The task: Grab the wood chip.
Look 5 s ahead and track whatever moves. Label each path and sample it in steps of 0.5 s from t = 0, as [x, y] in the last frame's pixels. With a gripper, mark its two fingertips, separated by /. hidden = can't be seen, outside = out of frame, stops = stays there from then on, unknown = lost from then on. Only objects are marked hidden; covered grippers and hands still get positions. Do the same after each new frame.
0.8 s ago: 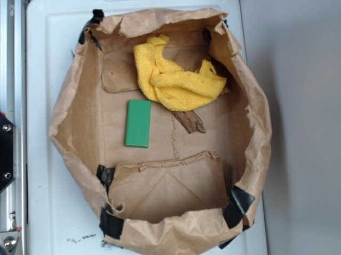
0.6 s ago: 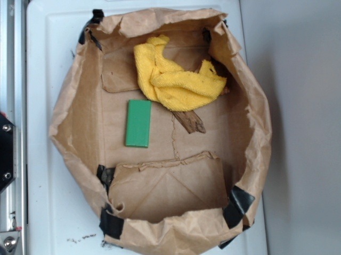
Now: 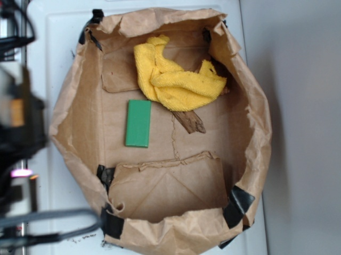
black robot gripper: outside [89, 183]/[121, 92] [134, 179]/[177, 89] [152, 170]/[199, 86] [152, 156]/[197, 83] [152, 142]/[195, 80] [160, 143]/[201, 86] [171, 148]/[209, 94] [177, 147]/[212, 97] [186, 140]/[220, 94] [187, 132]/[220, 88]

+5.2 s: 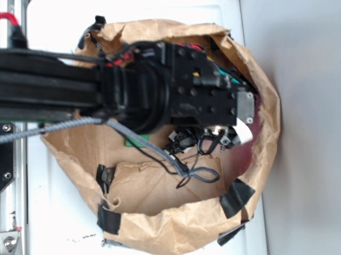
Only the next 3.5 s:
yellow cloth: [176, 80] hidden hidden hidden hidden hidden [170, 88] [165, 95]
black robot gripper: [181, 130]/[214, 86] [167, 130]/[202, 85] [164, 129]/[201, 84] [166, 124]/[201, 83] [169, 121]/[199, 86] [173, 118]/[195, 92] [176, 115]/[190, 97] [183, 117]/[194, 104]

